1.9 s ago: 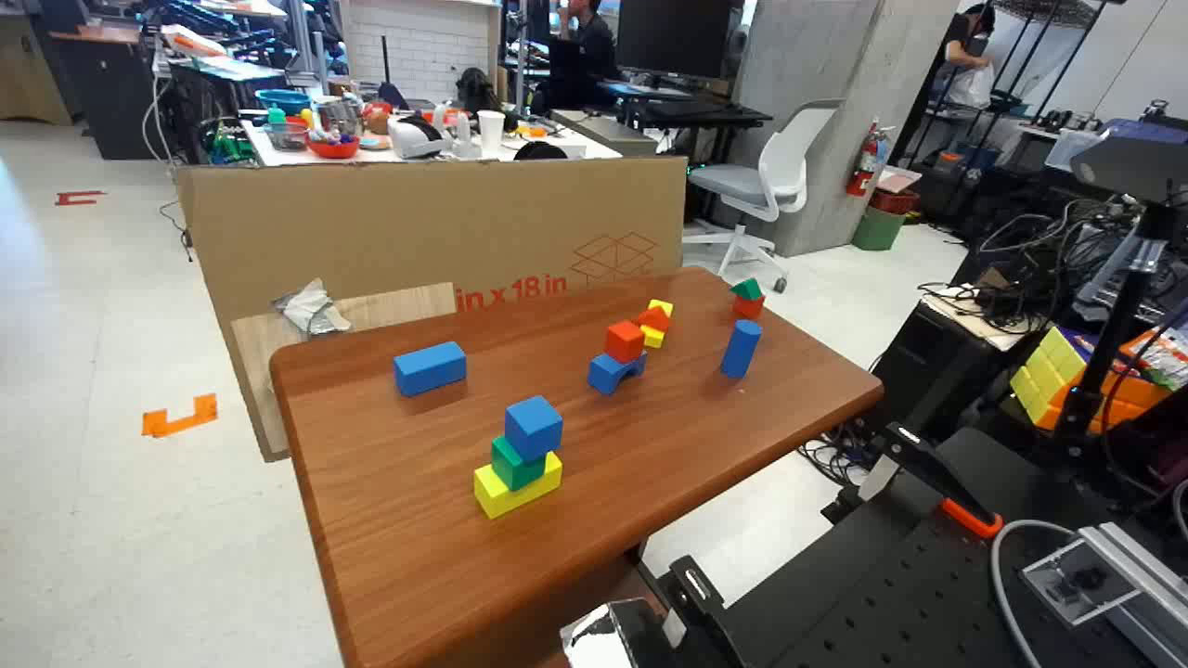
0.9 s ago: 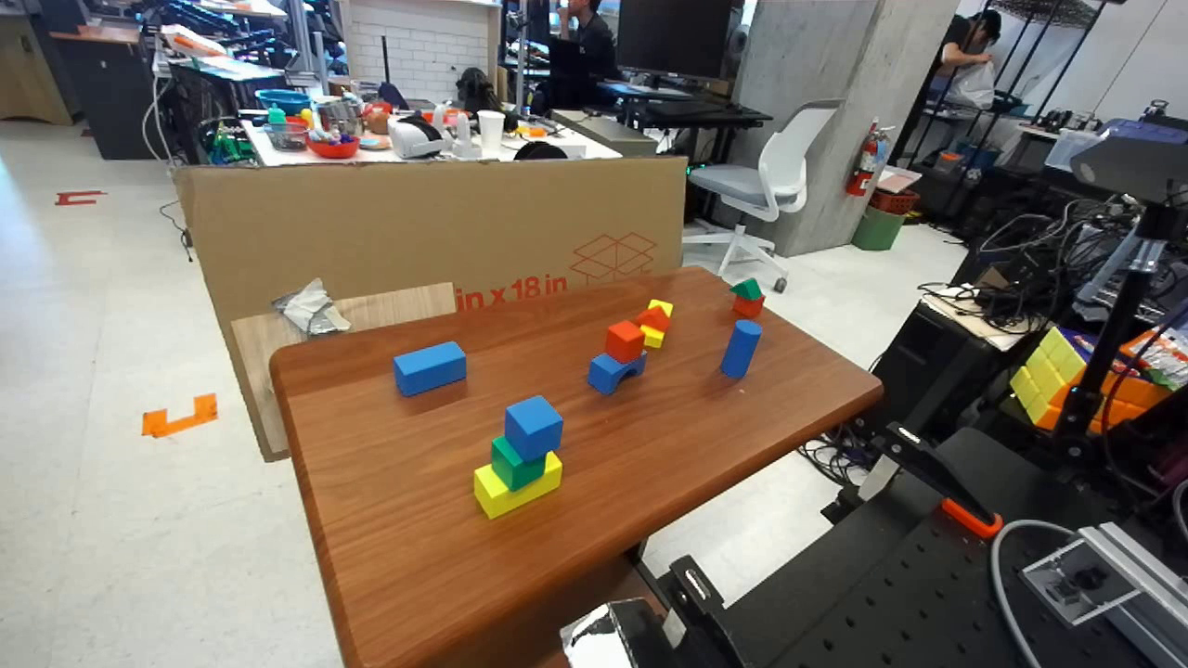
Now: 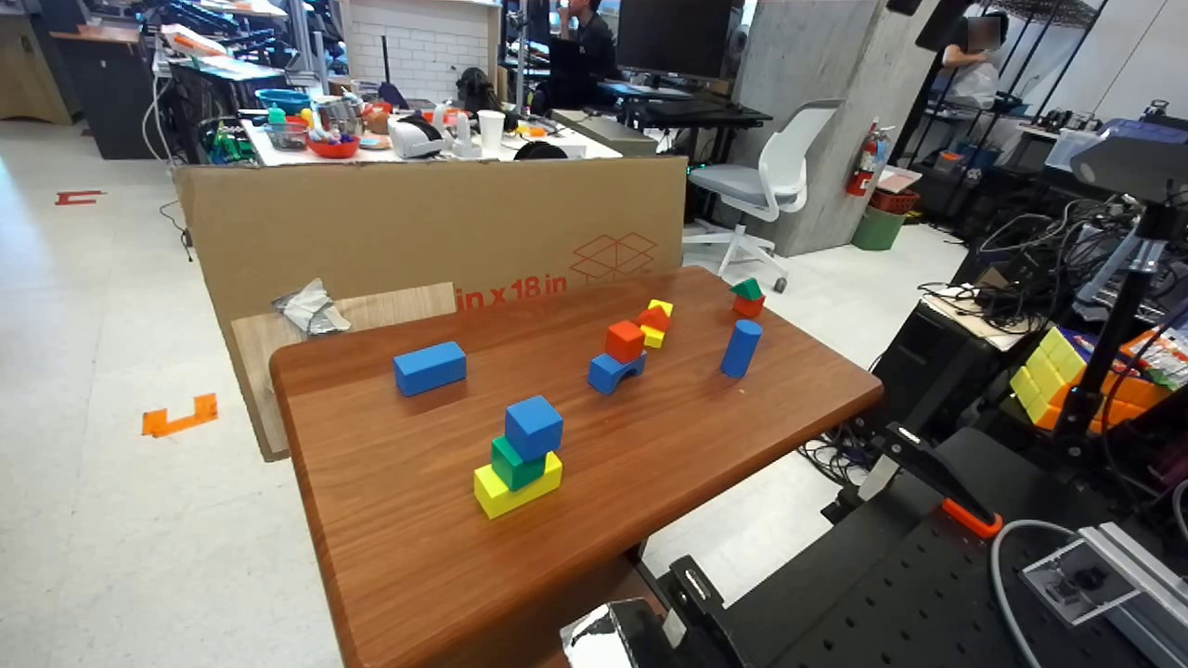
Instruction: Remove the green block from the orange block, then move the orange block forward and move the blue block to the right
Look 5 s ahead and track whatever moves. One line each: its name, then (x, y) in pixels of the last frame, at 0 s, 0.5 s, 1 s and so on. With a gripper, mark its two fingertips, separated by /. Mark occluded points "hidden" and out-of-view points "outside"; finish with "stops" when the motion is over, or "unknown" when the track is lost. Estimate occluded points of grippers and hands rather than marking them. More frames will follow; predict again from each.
green triangular block: (746, 289) (746, 289) (746, 289) (746, 289) (746, 289) (746, 289) (746, 289) (747, 289) (745, 284) (722, 259) (691, 260)
gripper: (931, 47)/(906, 15) (853, 127)/(814, 117) (830, 182)/(791, 182) (790, 219)/(752, 227) (783, 242)/(745, 254) (781, 263)/(744, 277) (781, 275)/(746, 292) (769, 280)/(750, 290) (763, 281)/(751, 287) (734, 247)/(720, 253) (703, 256)/(688, 261)

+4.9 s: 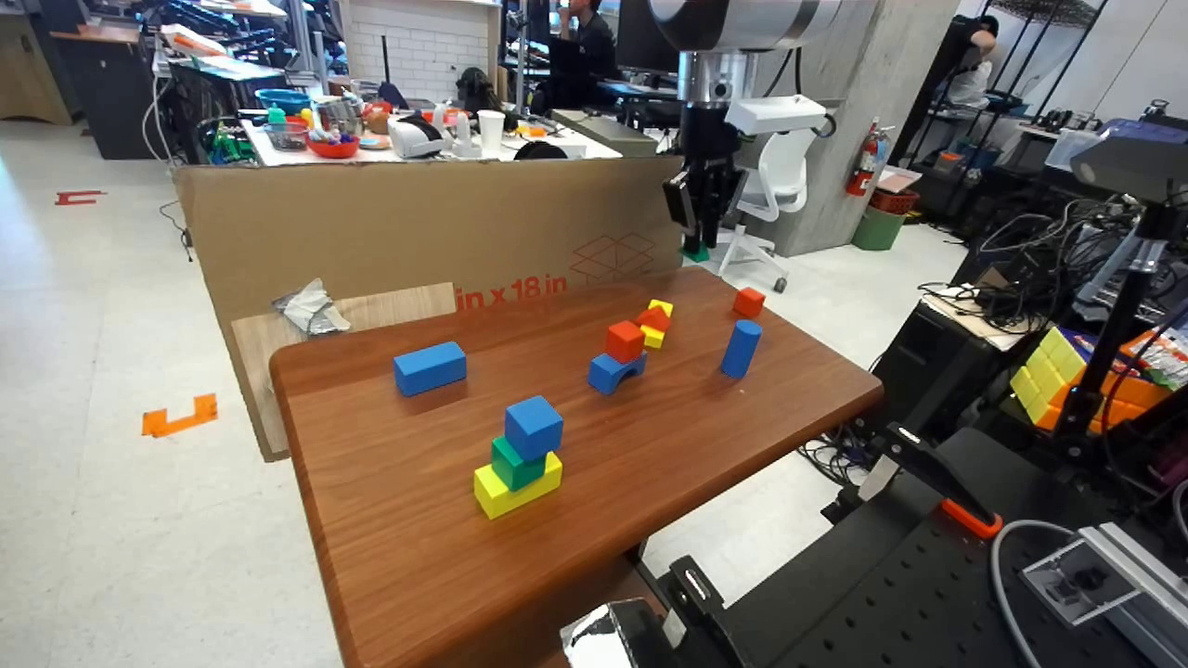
green triangular block: (694, 250) (680, 288) stops
gripper: (709, 247)/(695, 252) (694, 288)/(679, 294) (695, 285)/(671, 294) (714, 212)/(672, 221) (764, 191)/(721, 196) (794, 246)/(753, 255) (779, 284)/(739, 296) (765, 297)/(730, 309) (753, 293)/(739, 298) (753, 283)/(739, 287) (761, 294)/(747, 298)

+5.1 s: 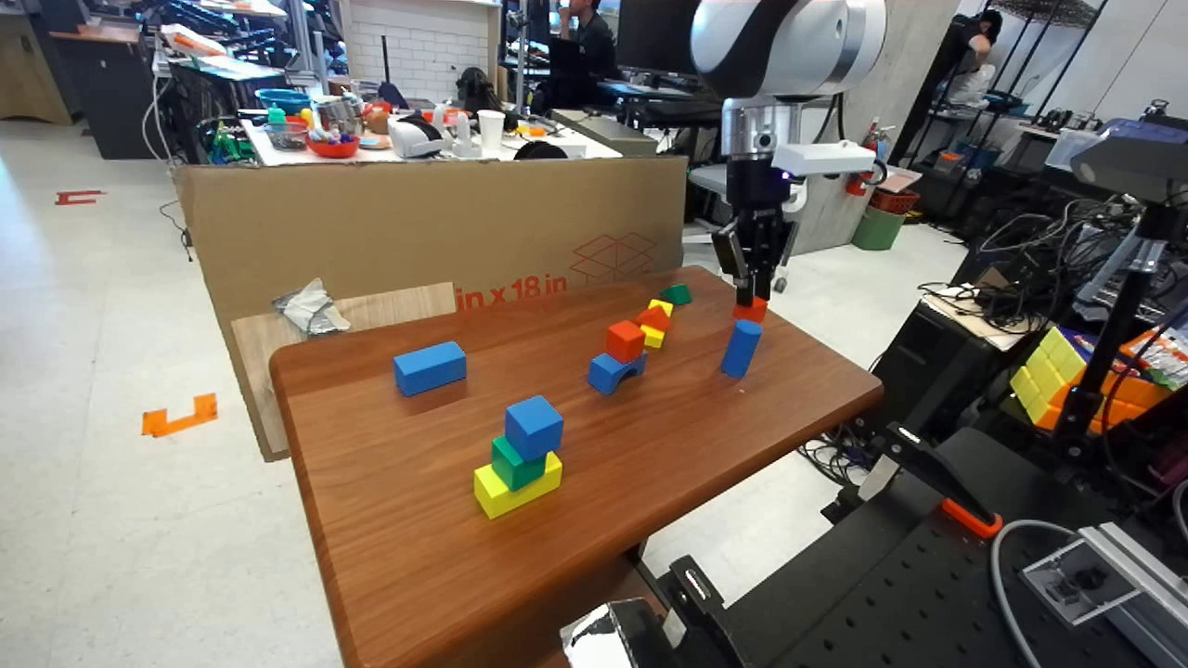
gripper: (763, 299)/(748, 304) (762, 318)/(747, 323) (769, 315)/(741, 325) (772, 259)/(729, 274) (789, 237)/(749, 251) (793, 264)/(755, 281) (787, 294)/(751, 315) (778, 316)/(742, 340) (769, 327)/(738, 350) (755, 343)/(742, 353) (761, 322)/(749, 331)

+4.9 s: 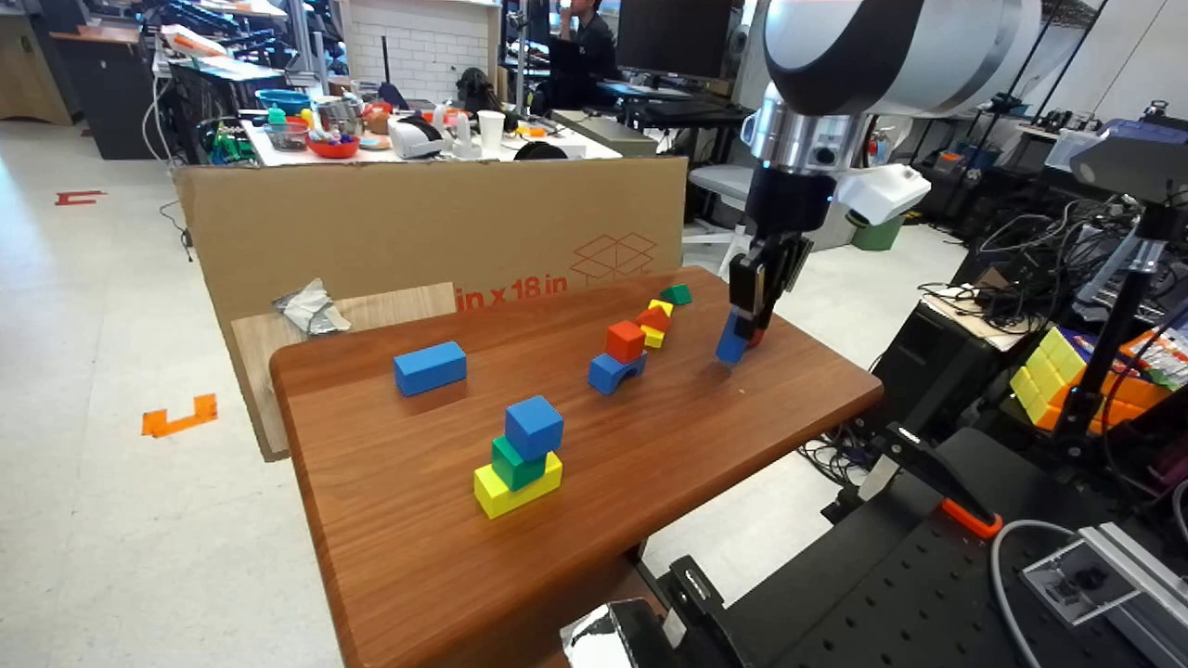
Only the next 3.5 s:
blue cylinder block: (735, 336) (780, 303) (795, 310) (808, 320) (818, 329) stops
gripper: (757, 327)/(745, 336) (801, 297)/(789, 304) (835, 298)/(823, 305) (836, 316)/(823, 321) (843, 321)/(829, 327) (839, 321)/(825, 327) (841, 319)/(819, 328) (847, 243)/(804, 254)

